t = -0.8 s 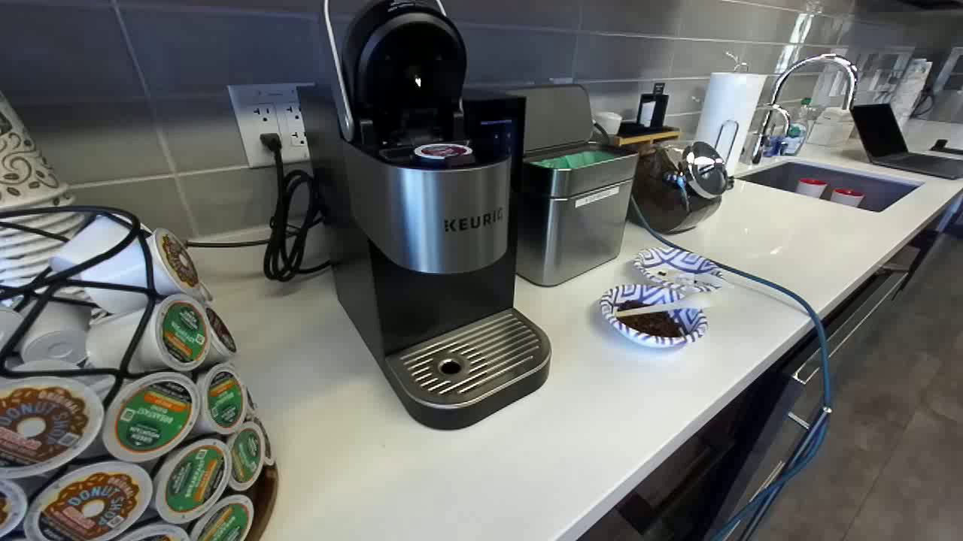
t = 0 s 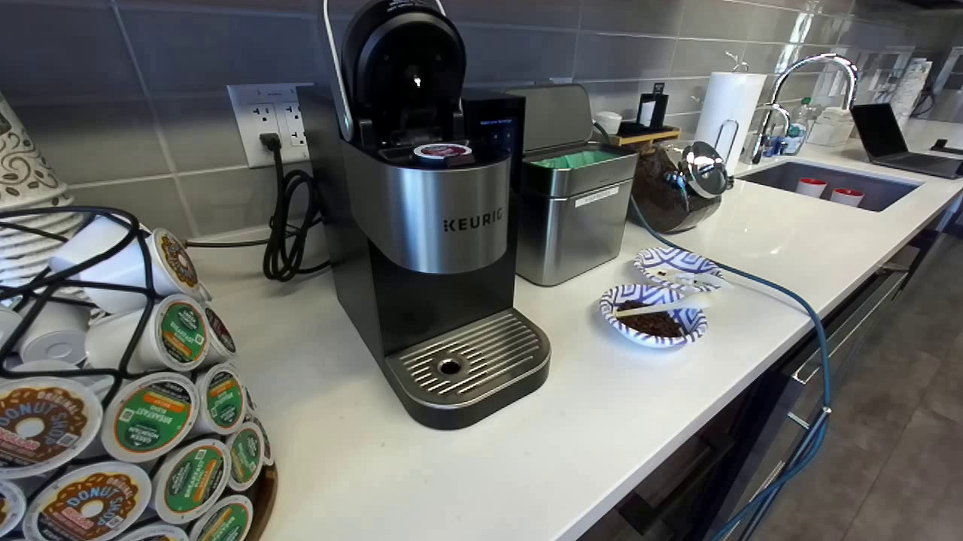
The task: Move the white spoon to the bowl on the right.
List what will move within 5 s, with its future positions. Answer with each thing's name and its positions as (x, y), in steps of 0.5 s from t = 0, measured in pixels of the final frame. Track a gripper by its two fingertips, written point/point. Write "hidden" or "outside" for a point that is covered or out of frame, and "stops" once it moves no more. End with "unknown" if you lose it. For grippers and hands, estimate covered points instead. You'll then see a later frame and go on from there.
gripper: outside (839, 225)/(834, 250) (751, 256)/(758, 295) (722, 253)/(730, 293) (665, 279)/(677, 322) (644, 293)/(656, 330) (632, 285)/(641, 319) (635, 275)/(639, 304) (655, 281)/(650, 300) (659, 294)/(652, 308) (659, 303)/(654, 311)

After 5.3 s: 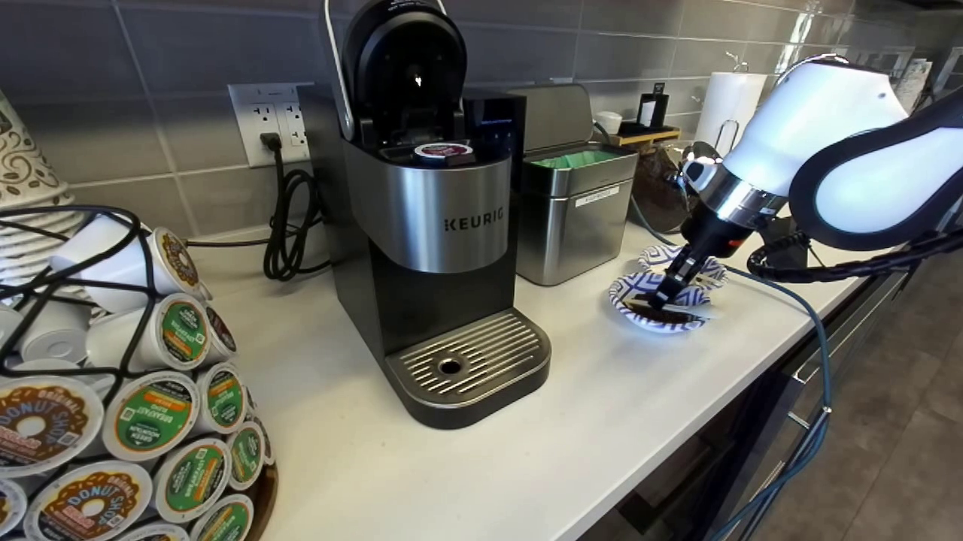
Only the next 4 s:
white plastic spoon: (673, 308) (693, 278) (713, 248) (713, 235) (700, 234) (689, 240) (680, 252) (682, 258) (685, 264)
gripper: (656, 301)/(654, 305) (661, 259)/(659, 263) (696, 229)/(693, 232) (706, 228)/(702, 231) (683, 224)/(678, 226) (673, 234)/(669, 235) (668, 238)/(664, 239) (673, 234)/(659, 239) (683, 205)/(650, 215)

